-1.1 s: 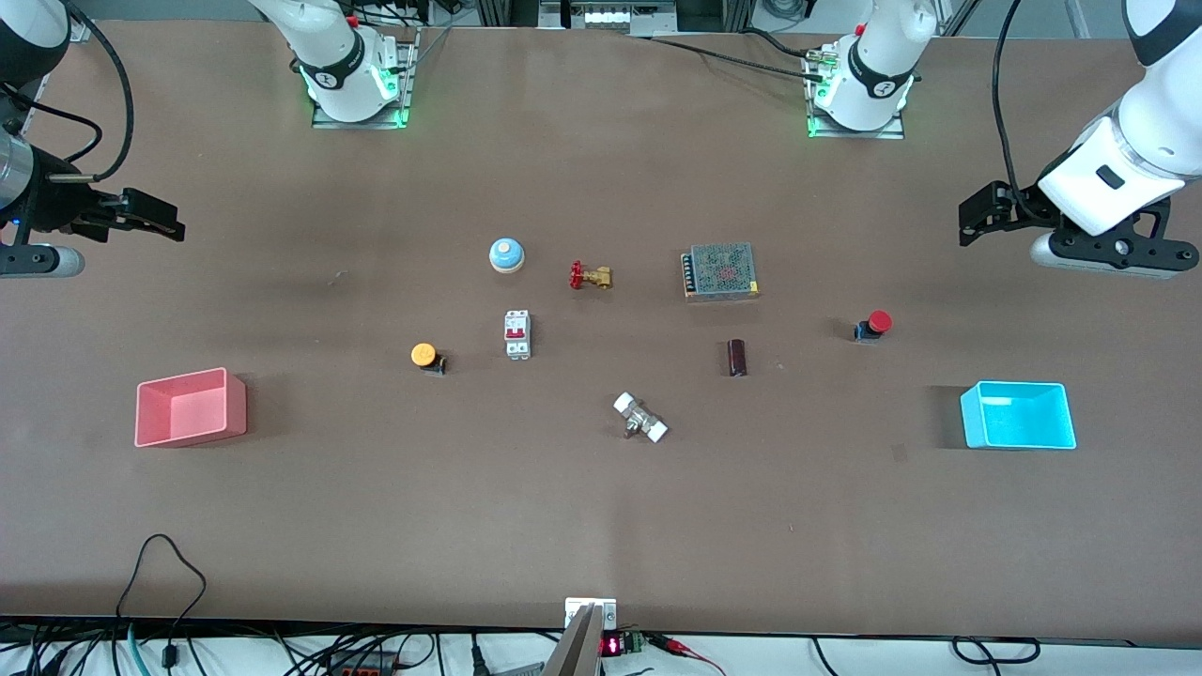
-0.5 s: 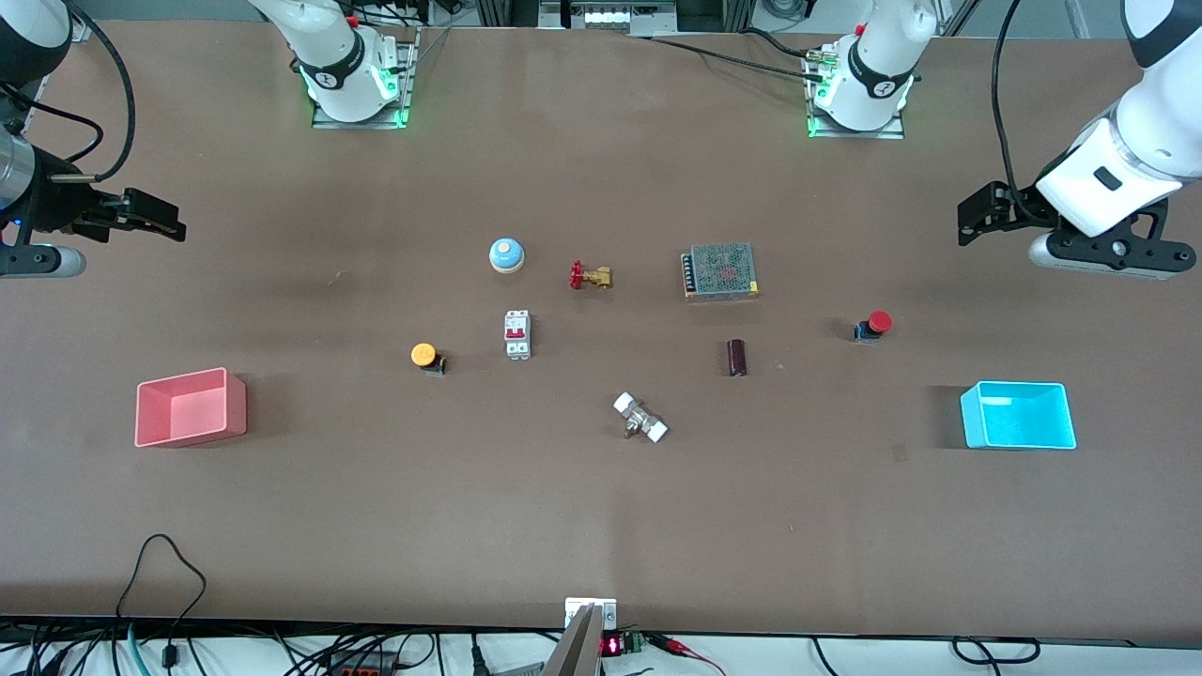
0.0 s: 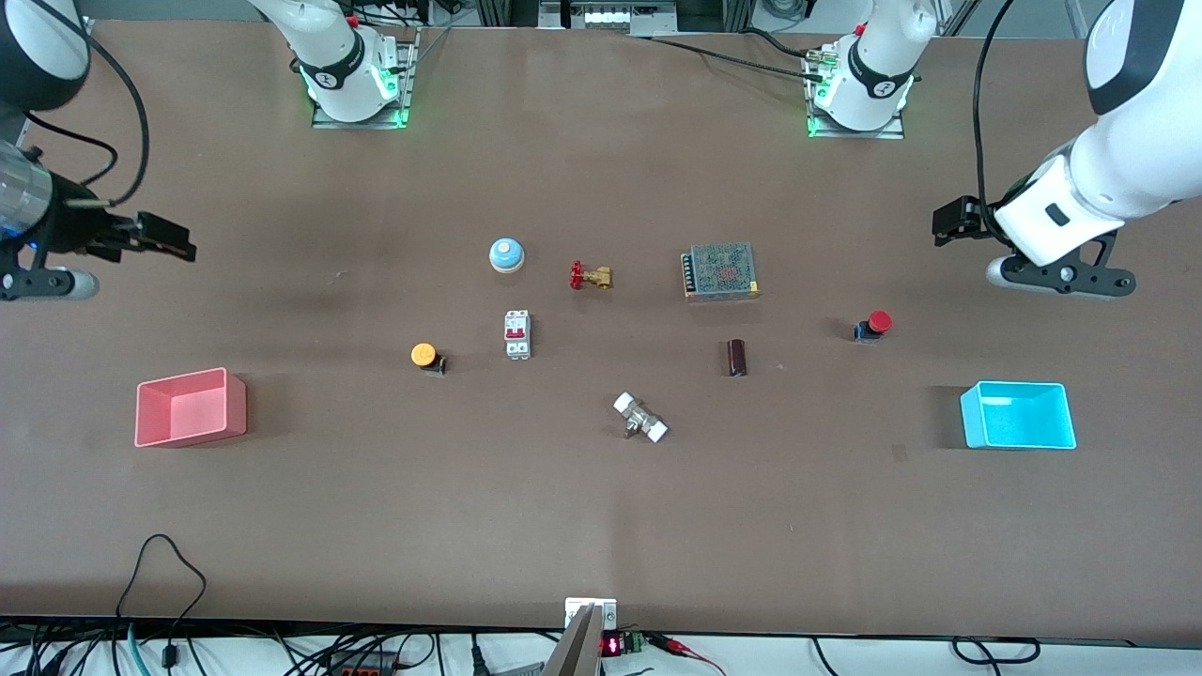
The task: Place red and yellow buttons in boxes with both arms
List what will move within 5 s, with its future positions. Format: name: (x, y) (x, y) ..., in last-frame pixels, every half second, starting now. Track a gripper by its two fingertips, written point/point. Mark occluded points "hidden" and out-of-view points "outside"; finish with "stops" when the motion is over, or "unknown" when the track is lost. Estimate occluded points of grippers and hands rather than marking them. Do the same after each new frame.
yellow push button: (428, 359) (428, 359) (428, 359) (428, 359) (428, 359) (428, 359) (428, 359) (428, 359) (416, 362) (251, 371) (158, 393)
red push button: (871, 327) (871, 327) (871, 327) (871, 327) (871, 327) (871, 327) (878, 328) (892, 330) (936, 340) hidden hidden
robot's left gripper: (939, 239)/(1009, 249) (921, 274)/(988, 284) (888, 310)/(946, 316) (859, 319)/(910, 324) (860, 321)/(907, 325) (862, 324)/(892, 326) (868, 330)/(891, 331) (884, 328)/(907, 329) (929, 338)/(956, 340) (1008, 366)/(1037, 367) (1022, 407)/(1050, 408)
robot's right gripper: (124, 257)/(192, 256) (243, 315)/(303, 322) (323, 351)/(379, 353) (366, 360)/(419, 362) (388, 366)/(439, 366) (392, 363)/(442, 363) (405, 360)/(447, 359) (418, 360)/(440, 359) (413, 364)/(434, 363) (244, 372)/(269, 371) (137, 397)/(162, 393)

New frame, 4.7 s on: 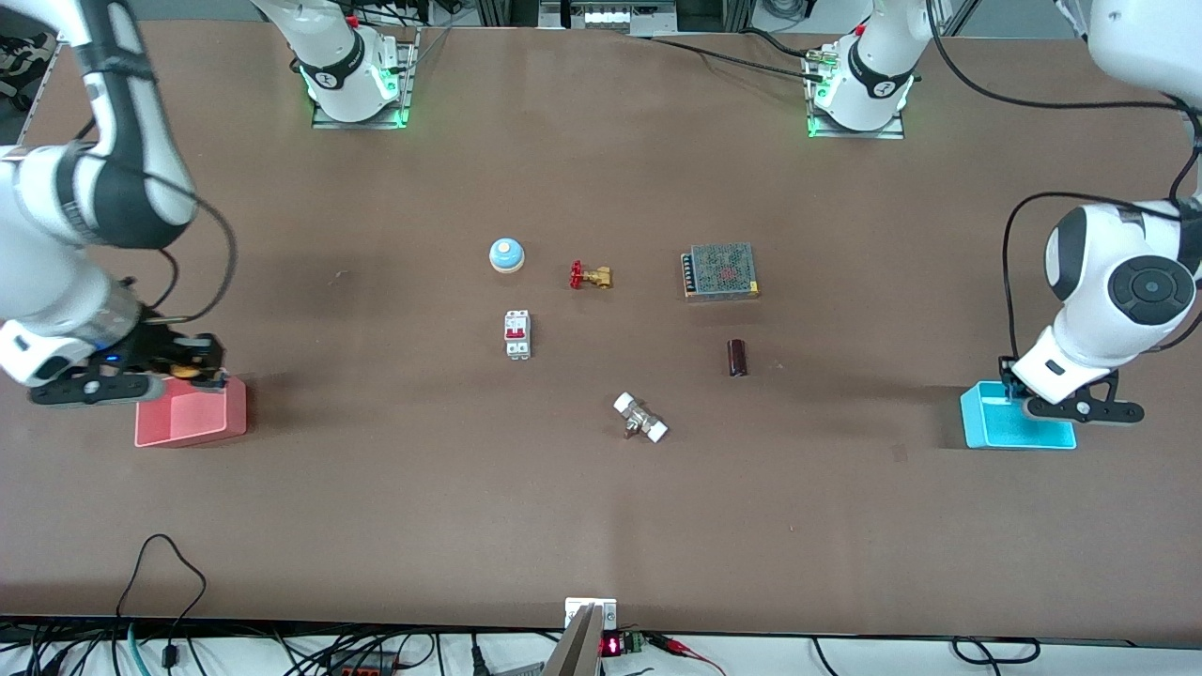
yellow push button: (195, 374) (137, 404) (164, 411) (186, 414) stops
robot's left gripper: (1018, 387)/(1046, 388) (1020, 410)/(1047, 411) (1007, 410)/(1033, 410) (999, 409)/(1038, 409) (997, 412)/(1056, 413) (1019, 375)/(1088, 380) (982, 291)/(1052, 301) (972, 275)/(1048, 288) (973, 245)/(1046, 256) stops
robot's right gripper: (186, 375)/(212, 373) (132, 407)/(156, 403) (157, 418)/(179, 414) (181, 416)/(202, 412) (188, 415)/(208, 410) (182, 413)/(220, 405) (159, 417)/(203, 407) (111, 370)/(172, 361) (124, 295)/(193, 289) (161, 311)/(228, 301) (177, 278)/(247, 271)

